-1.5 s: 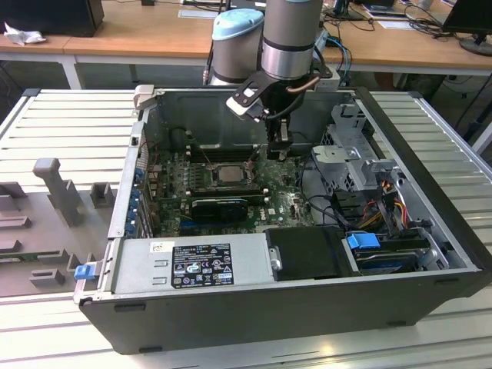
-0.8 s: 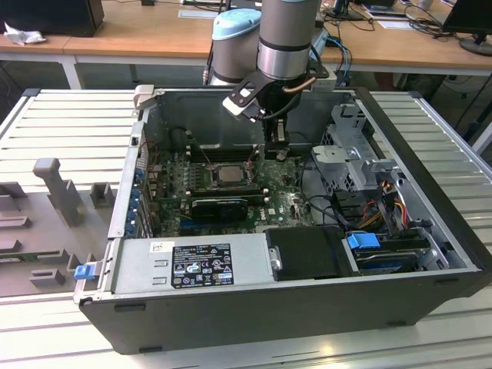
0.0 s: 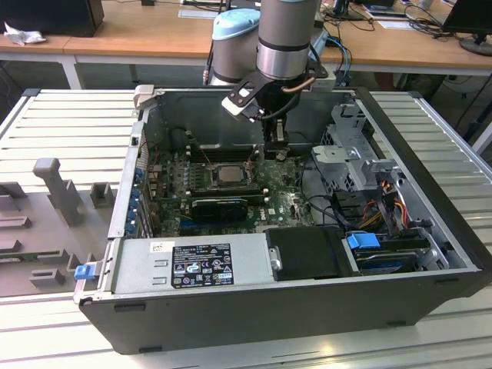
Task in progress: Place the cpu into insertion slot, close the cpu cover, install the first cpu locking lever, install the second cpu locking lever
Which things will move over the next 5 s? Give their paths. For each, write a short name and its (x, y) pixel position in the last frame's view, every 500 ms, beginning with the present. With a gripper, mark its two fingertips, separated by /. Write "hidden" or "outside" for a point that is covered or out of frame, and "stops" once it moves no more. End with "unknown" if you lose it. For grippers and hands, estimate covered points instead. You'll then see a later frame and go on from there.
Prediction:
metal CPU cover: (251, 164) (246, 166) (242, 168) (238, 171) (233, 173) stops
gripper: (269, 159)/(269, 159) (266, 159)/(265, 159) (251, 160)/(251, 160) (241, 167)/(241, 166) (237, 168)/(237, 168) (232, 168)/(232, 168) (230, 168)/(230, 168) (230, 167)/(230, 167) (230, 166)/(230, 166) (230, 161)/(230, 161) (231, 152)/(231, 152)

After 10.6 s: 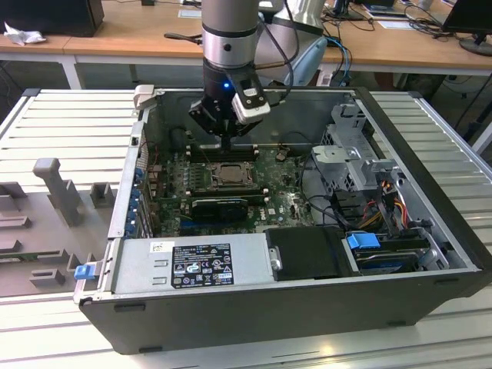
metal CPU locking lever: (203, 152) (203, 152) (203, 152) (204, 152) (204, 152) (204, 152) (206, 151) (207, 151) (209, 150) (210, 150) (218, 153)
gripper: (228, 151)/(227, 151) (212, 152)/(212, 152) (196, 154)/(196, 154) (189, 154)/(189, 154) (189, 149)/(189, 149) (193, 148)/(193, 148) (196, 148)/(196, 148) (199, 147)/(199, 147) (202, 147)/(201, 147) (204, 147)/(204, 147) (211, 147)/(211, 147)

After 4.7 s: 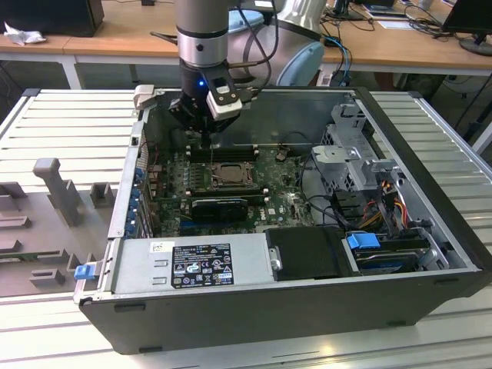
metal CPU locking lever: (211, 150) (223, 154) (228, 156) (228, 156) (228, 156) (228, 156) (228, 156) (228, 157) (228, 158) stops
gripper: (207, 147)/(207, 147) (215, 148)/(215, 148) (219, 149)/(219, 149) (219, 149)/(219, 149) (219, 151)/(219, 151) (223, 152)/(223, 152) (228, 152)/(227, 152) (230, 153)/(230, 153) (234, 155)/(234, 155) (236, 156)/(235, 156) (237, 158)/(237, 158)

